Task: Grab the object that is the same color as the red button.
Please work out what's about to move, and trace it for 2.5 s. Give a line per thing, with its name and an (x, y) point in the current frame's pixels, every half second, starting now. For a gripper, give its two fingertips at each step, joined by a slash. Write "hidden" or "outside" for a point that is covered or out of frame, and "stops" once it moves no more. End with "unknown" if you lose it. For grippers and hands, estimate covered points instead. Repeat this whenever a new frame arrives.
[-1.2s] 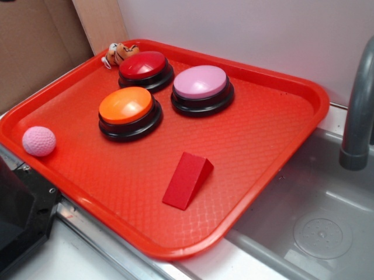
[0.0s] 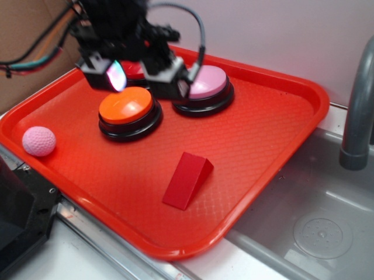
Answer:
red triangular block: (188, 180) (187, 180) (185, 180) (183, 180) (162, 146) (126, 62)
robot's right gripper: (123, 97)/(173, 104) (176, 148)/(225, 155) (181, 177)/(226, 188) (186, 182)/(222, 191) (175, 159)/(209, 166) (146, 71)/(177, 76)

